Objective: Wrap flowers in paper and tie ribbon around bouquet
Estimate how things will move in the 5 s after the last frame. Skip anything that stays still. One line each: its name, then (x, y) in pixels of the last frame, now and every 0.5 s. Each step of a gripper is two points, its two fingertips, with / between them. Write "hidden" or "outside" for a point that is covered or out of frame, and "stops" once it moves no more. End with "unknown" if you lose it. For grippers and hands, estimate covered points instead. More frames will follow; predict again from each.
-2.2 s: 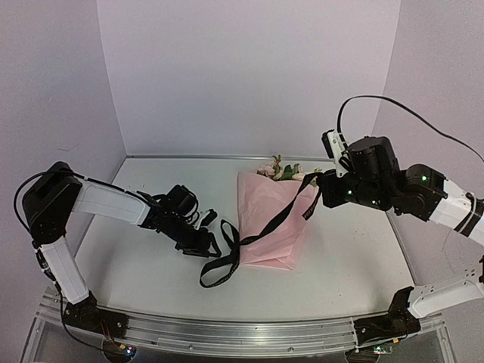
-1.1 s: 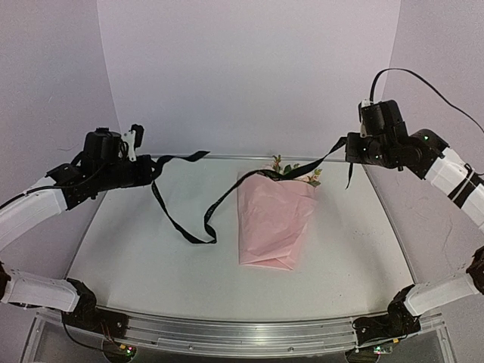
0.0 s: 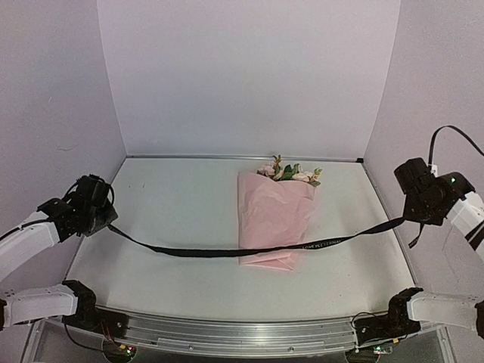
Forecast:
black printed ribbon: (265, 250) (271, 251) (256, 261) (257, 270) (253, 269) stops
pink paper-wrapped bouquet: (275, 213) (275, 213) (275, 213) (275, 213) (275, 213) (275, 213) (275, 213) (273, 213) (267, 207) (266, 208) (259, 220)
left gripper: (108, 226)/(111, 223) (104, 241)/(107, 238) (101, 242)/(104, 238) (90, 257)/(115, 226) (98, 231)/(128, 202) (143, 224)/(179, 202) (184, 218)/(222, 201) (207, 216)/(241, 200) (225, 212)/(251, 201) (225, 211)/(249, 203) (215, 219)/(239, 211)
right gripper: (405, 219)/(408, 220) (409, 227)/(413, 228) (415, 231)/(421, 232) (406, 229)/(441, 239) (394, 218)/(436, 236) (338, 217)/(378, 237) (299, 216)/(337, 236) (290, 213)/(320, 228) (290, 209)/(307, 213) (290, 208)/(308, 210) (285, 218)/(304, 219)

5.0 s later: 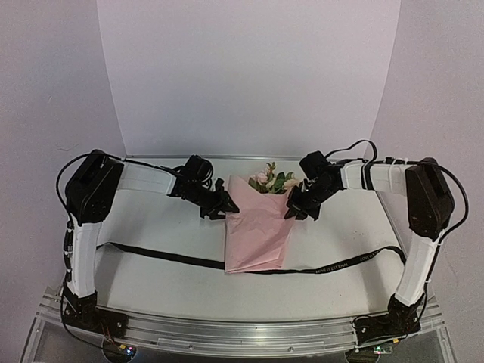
black printed ribbon: (253, 269) (253, 269) (253, 269) (253, 269) (253, 269) (253, 269) (253, 269) (253, 268) (253, 260) (257, 249) (267, 251)
pink paper-wrapped bouquet: (259, 220) (255, 239) (257, 247) stops
left gripper: (215, 219)/(239, 211) (206, 237)/(230, 229) (184, 238)/(213, 223) (141, 246)/(168, 221) (117, 259)/(138, 229) (113, 262)/(131, 235) (112, 255)/(124, 236) (114, 246)/(123, 235) (114, 237)/(120, 230) (126, 232)/(131, 226) (191, 242)/(196, 237)
right gripper: (285, 218)/(304, 219) (282, 240)/(301, 241) (287, 233)/(322, 246) (328, 236)/(366, 261) (360, 243)/(391, 273) (365, 244)/(392, 273) (367, 244)/(389, 269) (372, 245)/(384, 255) (374, 235)/(380, 238) (370, 214)/(376, 218) (354, 205)/(359, 209)

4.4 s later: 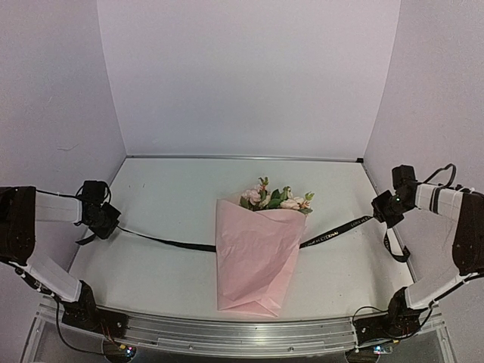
black printed ribbon: (255, 248) (265, 251) (274, 253) (283, 256) (274, 255) (273, 253) (273, 253) (273, 253) (272, 251) (270, 249) (267, 248)
left gripper: (113, 230)/(118, 224) (178, 240)/(183, 235) (244, 250)/(248, 246) (303, 257)/(307, 254) (276, 225)/(278, 221) (230, 196)/(231, 193) (267, 217)/(270, 214) (259, 230)/(267, 227) (248, 226)/(254, 222) (242, 211)/(246, 208) (232, 210)/(235, 205)
right gripper: (374, 216)/(379, 220) (357, 207)/(362, 211) (341, 199)/(345, 202) (324, 190)/(328, 193) (294, 186)/(298, 189) (256, 217)/(261, 219) (291, 237)/(296, 241) (300, 239)/(305, 243) (278, 252)/(285, 257) (266, 267)/(279, 275) (273, 277)/(282, 283)

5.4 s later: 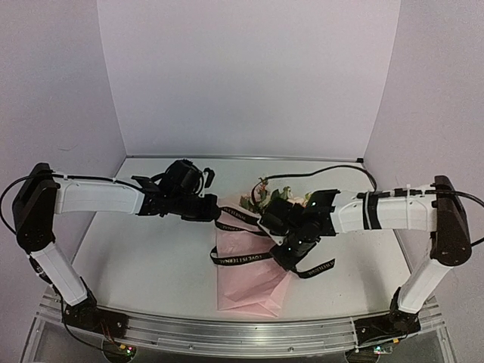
black printed ribbon: (262, 244) (266, 246) (268, 246) (264, 245) (262, 246) (262, 246) (262, 246) (261, 245) (256, 243) (252, 242) (252, 242)
left gripper: (218, 216)/(220, 212) (238, 213)/(239, 208) (247, 213)/(248, 209) (213, 231)/(214, 227) (200, 246)/(203, 242) (210, 255)/(214, 249) (207, 252)/(210, 248) (207, 245)/(211, 241) (211, 216)/(214, 212) (217, 195)/(220, 191) (234, 206)/(237, 202)
right gripper: (282, 264)/(288, 269) (284, 259)/(290, 264) (286, 254)/(291, 258) (287, 252)/(292, 255) (287, 251)/(293, 254) (287, 251)/(293, 254) (287, 251)/(293, 254) (288, 251)/(293, 254) (290, 249)/(295, 252) (295, 250)/(303, 253) (313, 258)/(334, 263)

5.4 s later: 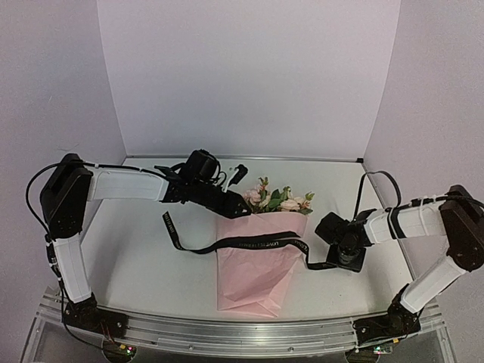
left gripper: (247, 215)/(251, 211) (247, 216)/(251, 212) (248, 213)/(252, 210) (255, 213)/(259, 209) (267, 213)/(271, 209) (267, 213)/(271, 210) (266, 214)/(271, 211) (268, 214)/(271, 208) (272, 212)/(272, 203) (276, 210)/(273, 199) (278, 209)/(275, 198)
right gripper: (328, 264)/(358, 271) (324, 258)/(352, 263) (323, 256)/(348, 261) (324, 248)/(346, 252) (330, 229)/(342, 232) (329, 234)/(340, 237) (328, 239)/(338, 242) (321, 233)/(329, 236) (309, 214)/(314, 219) (294, 197)/(298, 202) (278, 191)/(281, 194)

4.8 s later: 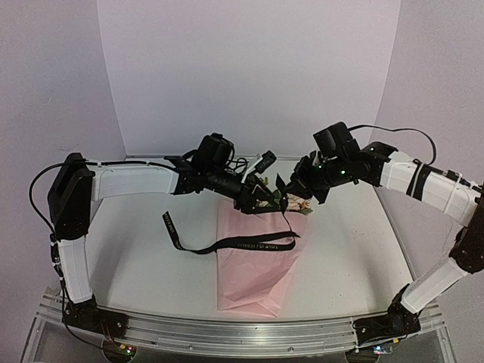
black printed ribbon: (244, 241) (243, 241) (241, 241) (238, 240) (235, 239) (234, 240) (235, 239) (237, 238) (238, 237) stops
left gripper: (278, 209)/(275, 198) (278, 209)/(275, 199) (266, 204)/(266, 199) (245, 191)/(246, 186) (237, 182)/(239, 177) (237, 179)/(238, 175) (241, 190)/(243, 186) (247, 208)/(250, 205) (254, 227)/(257, 224) (253, 224)/(257, 220) (250, 222)/(254, 217)
right gripper: (284, 189)/(287, 193) (272, 193)/(275, 196) (273, 200)/(277, 204) (284, 218)/(290, 222) (289, 229)/(295, 235) (292, 233)/(296, 238) (294, 232)/(297, 236) (295, 228)/(298, 233) (297, 224)/(299, 229) (295, 223)/(297, 228) (293, 225)/(296, 230)

